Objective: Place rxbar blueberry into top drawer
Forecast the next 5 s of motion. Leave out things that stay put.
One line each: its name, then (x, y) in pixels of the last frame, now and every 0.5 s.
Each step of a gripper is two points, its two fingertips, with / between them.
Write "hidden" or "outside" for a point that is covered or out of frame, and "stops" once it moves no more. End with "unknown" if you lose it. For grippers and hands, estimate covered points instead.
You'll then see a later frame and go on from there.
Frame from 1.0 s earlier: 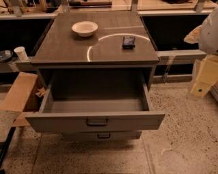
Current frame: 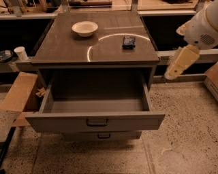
dark blue rxbar snack bar: (129, 42) (129, 42) (129, 42) (129, 42) (129, 42) (129, 42) (129, 42) (129, 42) (129, 42) (125, 40) (122, 36)
robot gripper with yellow fingers: (168, 77)/(177, 32) (153, 67)/(167, 30) (150, 65)/(167, 30) (140, 58)/(158, 30) (130, 52)/(149, 30) (126, 51)/(146, 32) (122, 51)/(142, 34) (120, 48)/(139, 33) (118, 48)/(137, 34) (118, 44)/(129, 36) (119, 40)/(123, 35)

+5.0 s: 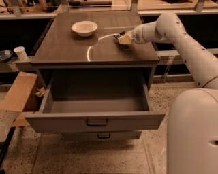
dark blue rxbar snack bar: (122, 36) (121, 32) (118, 30) (116, 34) (114, 49) (111, 64) (110, 75) (113, 84) (115, 92) stops
robot gripper with yellow fingers: (119, 40)/(123, 35) (120, 36)/(124, 29) (118, 35)/(123, 27) (116, 39)/(121, 31) (114, 55)/(118, 44) (112, 71)/(114, 59) (111, 81)/(112, 69) (113, 90)/(115, 79) (115, 97)/(118, 87) stops

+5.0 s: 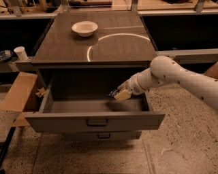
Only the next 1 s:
dark blue rxbar snack bar: (116, 93) (122, 102) (128, 105)
robot gripper with yellow fingers: (115, 97)/(118, 88) (114, 101)/(121, 85) (115, 106)/(127, 79)

